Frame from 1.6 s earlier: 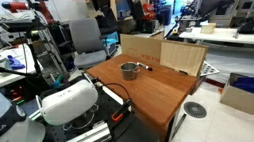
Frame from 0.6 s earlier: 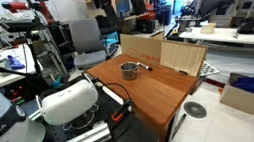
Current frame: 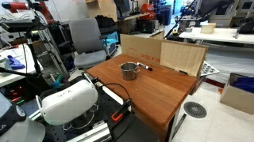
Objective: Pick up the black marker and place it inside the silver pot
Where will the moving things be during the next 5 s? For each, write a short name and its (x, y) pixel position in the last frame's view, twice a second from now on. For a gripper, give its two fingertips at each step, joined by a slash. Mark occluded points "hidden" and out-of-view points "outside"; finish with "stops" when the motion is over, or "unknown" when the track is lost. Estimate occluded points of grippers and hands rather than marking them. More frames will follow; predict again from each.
gripper: outside/(126, 11) outside/(140, 10) outside/(156, 14) (190, 1)/(164, 20) (182, 19)/(162, 33) (173, 31)/(156, 41) (169, 41)/(155, 49) (165, 49)/(153, 56) (162, 53)/(151, 59) (159, 56)/(149, 62) (157, 62)/(148, 67)

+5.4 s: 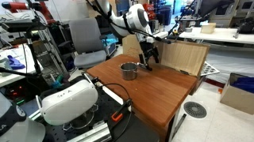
black marker: (144, 67) (144, 67) (144, 67) (144, 67) (144, 67) (144, 67) (144, 67) (145, 67) (146, 66) (148, 63) (152, 57)
gripper: (157, 63)/(149, 69) (159, 61)/(151, 67) (161, 54)/(151, 60) (156, 59)/(146, 65) (154, 62)/(144, 68) (154, 63)/(145, 69) (156, 65)/(147, 70) (155, 68)/(151, 71) (154, 69)/(153, 70) (157, 64)/(155, 65) (161, 59)/(159, 61)

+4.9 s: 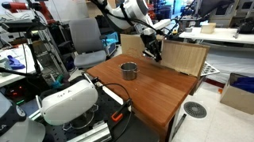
black marker: (151, 57) (153, 59) (146, 61) (143, 63) (139, 65) (136, 66) (135, 67) (133, 68) (132, 69) stops
gripper: (161, 60)/(158, 61) (165, 59)/(162, 61) (158, 61)/(155, 63) (155, 58)/(153, 61) (151, 64)/(149, 67) (148, 64)/(146, 66) (146, 66)/(144, 68) (146, 64)/(142, 69) (148, 59)/(139, 70) (148, 58)/(139, 69) (143, 47)/(134, 60)

